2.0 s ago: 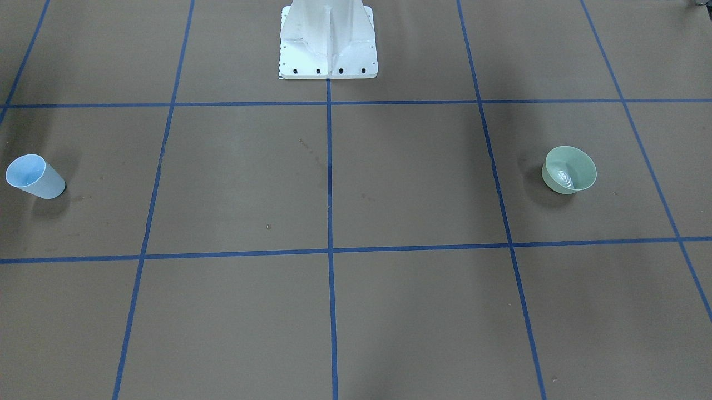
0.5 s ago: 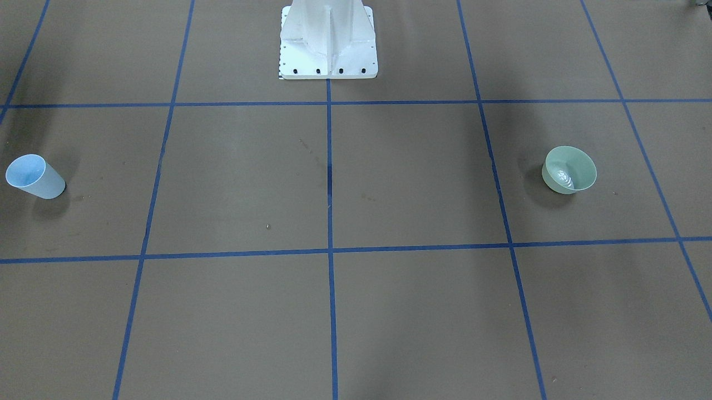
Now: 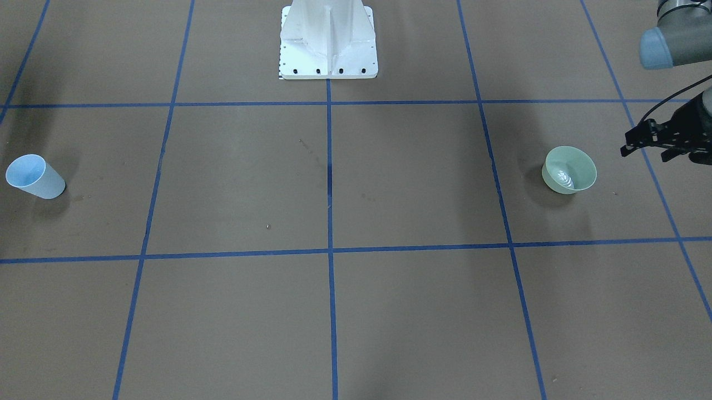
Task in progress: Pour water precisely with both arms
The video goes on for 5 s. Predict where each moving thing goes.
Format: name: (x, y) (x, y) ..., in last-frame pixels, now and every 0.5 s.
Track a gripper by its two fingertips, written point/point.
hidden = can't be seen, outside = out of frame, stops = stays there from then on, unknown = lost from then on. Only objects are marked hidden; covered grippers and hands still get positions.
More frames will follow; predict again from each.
pale green bowl: (568, 170) (568, 170) (568, 170) (566, 170) (540, 179) (514, 188) (452, 200) (386, 198) (345, 179) (327, 172) (326, 173)
robot's left gripper: (660, 159)/(622, 154) (617, 170)/(582, 166) (604, 175)/(574, 172) (587, 176)/(580, 175) (570, 172)/(569, 172) (532, 191)/(531, 191) (468, 205)/(467, 205) (401, 201)/(400, 201) (361, 177)/(359, 177) (349, 171)/(347, 171) (364, 178)/(338, 177)

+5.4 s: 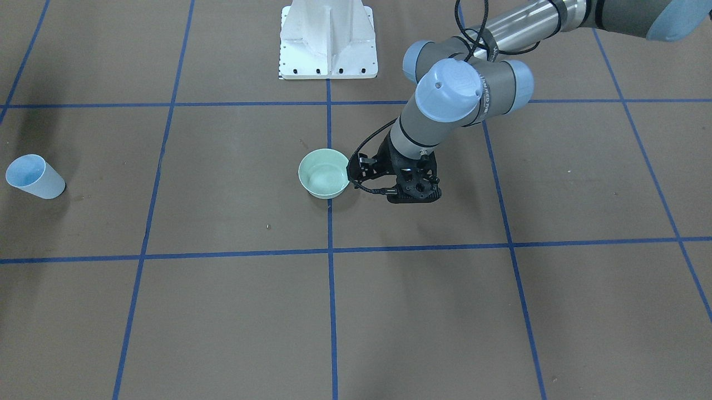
robot's left gripper: (396, 184)/(357, 184) (406, 189)/(367, 190) (418, 198)/(378, 200) (418, 196)/(377, 198) (418, 195)/(376, 197) stops
robot's right gripper: outside outside (13, 133)/outside (15, 134)/outside (18, 139)/outside (36, 144)/outside (36, 153)/outside (45, 155)/(6, 177) (53, 162)/(15, 184) (51, 169)/(13, 191) (54, 170)/(15, 193)

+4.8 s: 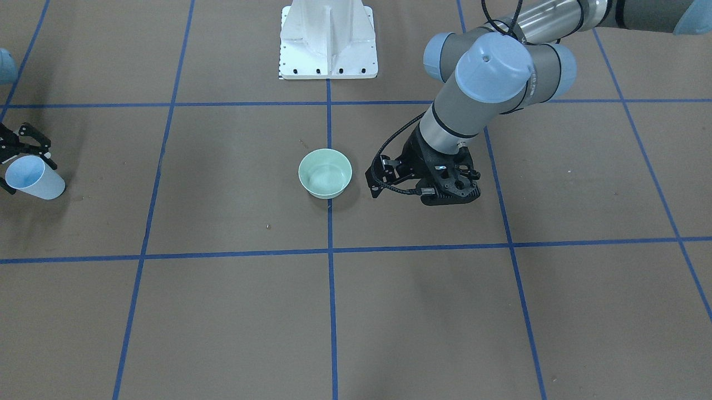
light blue cup: (36, 177) (36, 177) (36, 177) (38, 177) (39, 177) (52, 180) (70, 185) (160, 194) (233, 177) (285, 149) (291, 146)
robot's left gripper: (416, 191)/(375, 193) (416, 189)/(375, 190) (418, 184)/(376, 186) (418, 182)/(376, 183) (420, 176)/(377, 177) (421, 172)/(377, 173) (444, 180)/(399, 181) (544, 206)/(499, 203) (607, 220)/(561, 217) (637, 234)/(590, 230) (640, 235)/(593, 231)
robot's right gripper: (52, 171)/(14, 193) (56, 170)/(18, 193) (54, 170)/(16, 193) (58, 170)/(19, 193) (60, 170)/(24, 193) (65, 176)/(37, 194) (93, 185)/(65, 205) (170, 206)/(138, 226) (264, 174)/(238, 192) (289, 149)/(267, 165) (294, 141)/(274, 156)

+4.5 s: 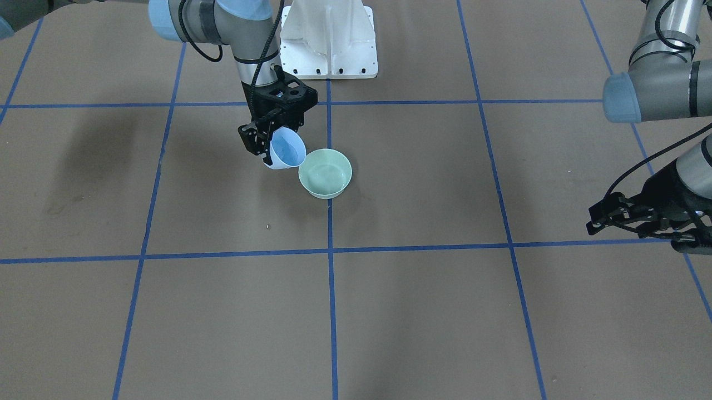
light blue cup: (285, 149) (290, 146) (296, 143) (298, 145) (299, 149) (299, 150) (300, 149) (276, 150) (226, 154) (174, 160) (92, 179)
robot's right gripper: (289, 150)/(267, 165) (294, 141)/(274, 156) (297, 142)/(280, 157) (303, 145)/(288, 160) (299, 146)/(285, 161) (297, 144)/(286, 160) (296, 143)/(285, 159) (300, 146)/(282, 159) (281, 147)/(255, 160) (199, 161)/(167, 175) (102, 181)/(69, 195)

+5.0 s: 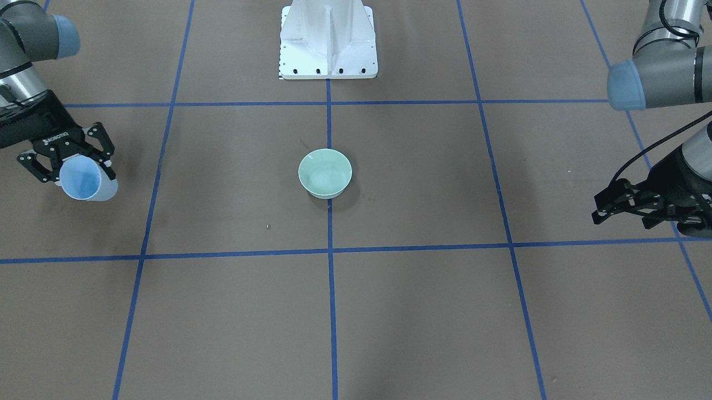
light blue cup: (88, 180) (59, 184) (30, 187) (17, 193) (18, 199) stops
robot's left gripper: (642, 224)/(595, 219) (642, 224)/(595, 219) (643, 224)/(596, 218) (643, 223)/(596, 218) (643, 223)/(596, 218) (642, 223)/(596, 218) (642, 222)/(596, 217) (642, 221)/(596, 216) (623, 214)/(577, 212) (511, 196)/(469, 195) (404, 165)/(366, 163)
robot's right gripper: (98, 182)/(66, 195) (56, 183)/(27, 196) (37, 186)/(7, 198) (36, 197)/(4, 209) (37, 203)/(5, 214) (36, 204)/(4, 215) (36, 195)/outside (24, 179)/outside (9, 153)/outside outside outside

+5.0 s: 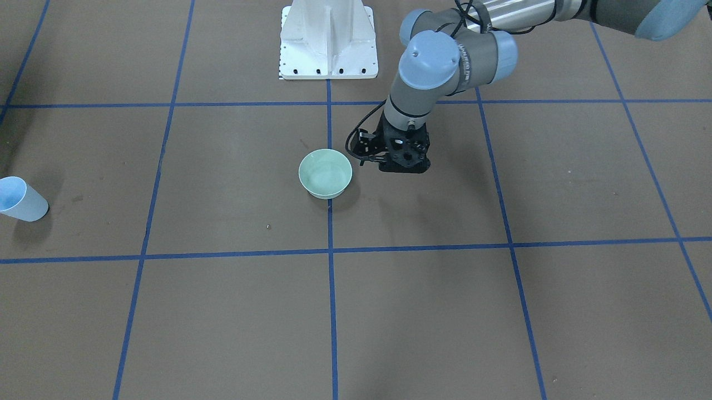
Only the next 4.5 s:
pale green bowl: (325, 173) (325, 173) (325, 173) (330, 175) (355, 175) (446, 166) (538, 158) (565, 158) (570, 161) (575, 165)
robot's left gripper: (401, 165)/(363, 163) (369, 169)/(333, 168) (361, 172)/(341, 172) (352, 173)/(351, 173) (379, 175)/(379, 175) (493, 167)/(492, 167) (577, 160)/(576, 160) (595, 162)/(594, 162) (599, 165)/(599, 165) (607, 168)/(595, 165)

